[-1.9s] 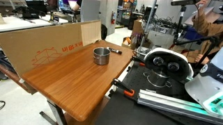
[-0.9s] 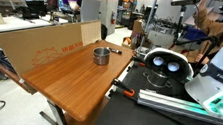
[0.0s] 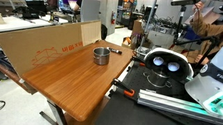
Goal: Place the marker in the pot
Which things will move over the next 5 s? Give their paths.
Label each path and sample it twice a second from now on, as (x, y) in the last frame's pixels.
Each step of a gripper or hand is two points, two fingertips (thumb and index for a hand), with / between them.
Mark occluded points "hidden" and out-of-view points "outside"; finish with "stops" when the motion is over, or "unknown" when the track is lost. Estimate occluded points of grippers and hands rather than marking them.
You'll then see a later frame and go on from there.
black and white marker: (114, 50) (114, 50) (114, 50) (114, 50) (114, 50) (114, 50) (114, 50) (114, 50) (116, 50) (118, 49) (119, 48)
human hand on the left: (197, 4)/(193, 7) (193, 14)/(189, 18) (190, 24)/(186, 26) (190, 32)/(186, 35) (189, 39)/(185, 41) (191, 43)/(188, 46) (194, 43)/(190, 47) (193, 45)/(189, 49) (192, 45)/(188, 49) stops
gripper: outside outside (130, 13)/(119, 14) (125, 24)/(115, 26) (124, 33)/(115, 36) (123, 39)/(114, 43) (123, 43)/(115, 48) (121, 44)/(115, 50) (121, 45)/(115, 51) (120, 47)/(116, 50) (119, 47)/(118, 49)

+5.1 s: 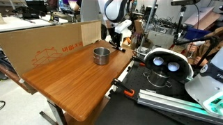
black and white marker: (119, 48) (119, 47) (119, 47) (118, 44) (110, 36) (102, 28) (94, 22) (95, 27) (96, 35) (100, 43) (101, 49)
human hand on the left: (192, 44)/(188, 47) (199, 34)/(195, 37) (206, 23)/(202, 27) (207, 13)/(203, 18) (203, 11)/(197, 15) (198, 9)/(192, 14) (199, 16)/(192, 19) (196, 23)/(190, 27) (198, 28)/(192, 32) (201, 32)/(195, 35) (200, 32)/(195, 35)
gripper: (119, 47)/(118, 49) (119, 47)/(118, 48) (119, 46)/(117, 47) (117, 42)/(116, 44) (112, 36)/(111, 37) (103, 28)/(101, 28) (94, 20)/(91, 20) (95, 28)/(93, 28) (96, 34)/(94, 34) (100, 43)/(98, 44) (102, 47)/(99, 48)

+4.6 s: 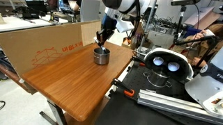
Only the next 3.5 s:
black and white marker: (101, 45) (101, 50) (101, 51) stops
human hand on the left: (202, 32)/(196, 35) (200, 32)/(195, 35) (200, 31)/(194, 34) (203, 23)/(197, 26) (205, 14)/(200, 17) (205, 12)/(200, 16) (199, 27)/(194, 30) (189, 51)/(184, 53)
gripper: (101, 45)/(99, 46) (103, 47)/(99, 49) (106, 46)/(98, 50) (108, 46)/(100, 50) (107, 43)/(99, 47) (108, 33)/(99, 34) (113, 31)/(104, 33) (113, 31)/(104, 33)

